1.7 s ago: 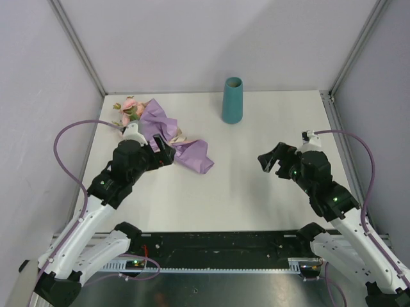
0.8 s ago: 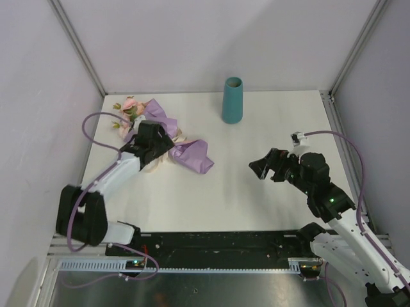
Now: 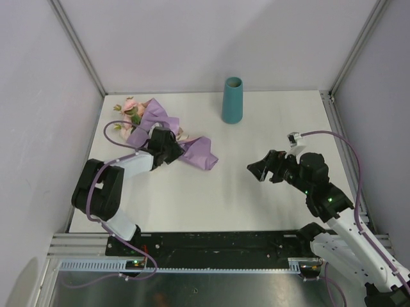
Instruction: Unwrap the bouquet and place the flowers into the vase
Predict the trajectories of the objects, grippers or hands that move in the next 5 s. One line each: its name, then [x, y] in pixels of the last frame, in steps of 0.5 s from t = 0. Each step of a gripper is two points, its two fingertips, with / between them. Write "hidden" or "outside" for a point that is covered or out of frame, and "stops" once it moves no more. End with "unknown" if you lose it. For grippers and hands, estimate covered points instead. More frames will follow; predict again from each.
pink flower bouquet in purple wrapping: [165, 134] [183, 147] [194, 156] [195, 158] [194, 158] [194, 158] [194, 158] [194, 158] [193, 159] [194, 160] [199, 159]
cream ribbon: [172, 145] [189, 160] [195, 171] [195, 174] [194, 175] [194, 175] [194, 175] [194, 175] [194, 175] [195, 174] [201, 172]
robot's left gripper: [178, 156]/[184, 151] [191, 164]/[191, 164] [195, 179]/[206, 176] [162, 162]/[173, 155] [161, 183]/[171, 174] [162, 186]/[172, 177] [163, 187]/[173, 177] [165, 188]/[174, 179] [167, 189]/[174, 181] [173, 185]/[173, 185] [171, 184]/[171, 184]
robot's right gripper: [248, 166]/[263, 165] [251, 163]/[265, 164] [246, 161]/[259, 161] [212, 175]/[222, 166] [199, 187]/[200, 174] [195, 182]/[194, 171] [195, 181]/[194, 171] [195, 176]/[195, 176] [194, 172]/[194, 172] [199, 162]/[199, 162] [222, 151]/[222, 151]

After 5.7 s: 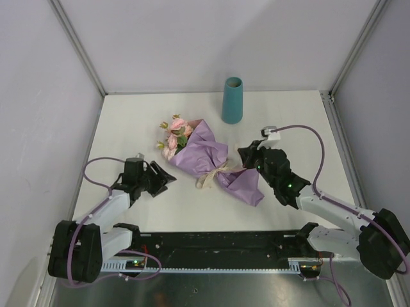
pink flower bouquet in purple wrapping: [209, 160] [209, 160] [209, 160] [209, 161] [207, 164] [205, 166] [206, 171] stops
cream ribbon: [218, 171] [218, 170] [220, 170] [227, 169] [234, 173] [241, 177] [239, 184] [241, 182] [246, 179] stops
robot's left gripper: [167, 187]/[175, 179] [177, 176]/[189, 167] [188, 171]/[192, 168] [188, 166]/[188, 166] [181, 167]/[181, 167] [180, 162]/[180, 162] [183, 166]/[183, 166] [183, 168]/[183, 168] stops
robot's right gripper: [239, 149]/[239, 149] [231, 155]/[231, 155] [238, 157]/[238, 157] [278, 141]/[278, 141] [322, 136]/[322, 136] [293, 135]/[300, 139] [222, 163]/[229, 160] [224, 174]/[231, 170] [222, 180]/[230, 175] [225, 182]/[234, 178] [222, 191]/[230, 186]

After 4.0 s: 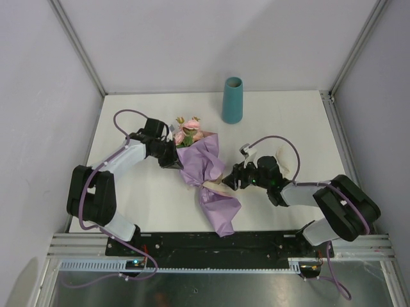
robot's right gripper: [222, 180]/[230, 175] [225, 182]/[234, 178] [222, 192]/[230, 187] [222, 189]/[229, 184] [219, 185]/[226, 181] [216, 182]/[218, 180] [227, 173]/[227, 173] [219, 178]/[226, 177] [222, 175]/[222, 175] [242, 163]/[242, 163] [272, 150]/[272, 150]

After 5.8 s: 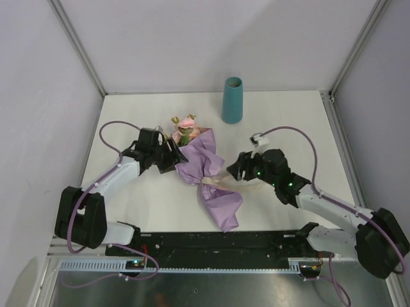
cream ribbon: [242, 177] [248, 172] [253, 168] stops
robot's left gripper: [177, 168]/[188, 161] [176, 178]/[188, 172] [178, 181]/[189, 175] [180, 180]/[190, 174] [185, 177]/[187, 175] [189, 175]/[189, 175] [190, 173]/[190, 173] [188, 175]/[188, 175] stops
robot's right gripper: [228, 168]/[237, 165] [205, 191]/[210, 187] [204, 182]/[210, 178] [203, 181]/[208, 178] [204, 180]/[207, 178] [208, 174]/[208, 174] [212, 172]/[212, 172] [224, 166]/[225, 166] [210, 168]/[214, 168] [205, 174]/[209, 175] [207, 178]/[210, 178]

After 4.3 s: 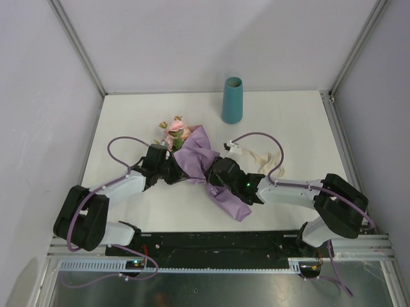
robot's right gripper: [205, 173]/[209, 174] [207, 177]/[210, 177] [209, 179]/[211, 179] [208, 176]/[211, 177] [211, 175]/[211, 175] [214, 170]/[214, 170] [213, 173]/[213, 173] [209, 172]/[209, 172] [218, 170]/[218, 170] [216, 171]/[216, 171] [209, 172]/[213, 169]

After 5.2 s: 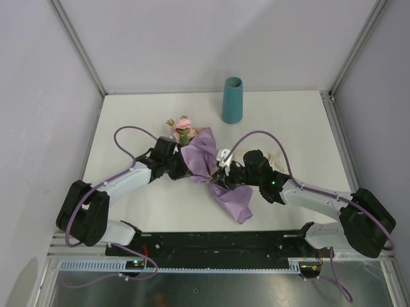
robot's right gripper: [211, 180]/[212, 176] [211, 183]/[211, 179] [213, 183]/[212, 178] [214, 182]/[213, 179] [212, 177]/[212, 177] [213, 180]/[213, 180] [214, 180]/[214, 180] [208, 191]/[208, 189] [207, 187]/[207, 183] [206, 182]/[207, 176] [206, 183]/[206, 177]

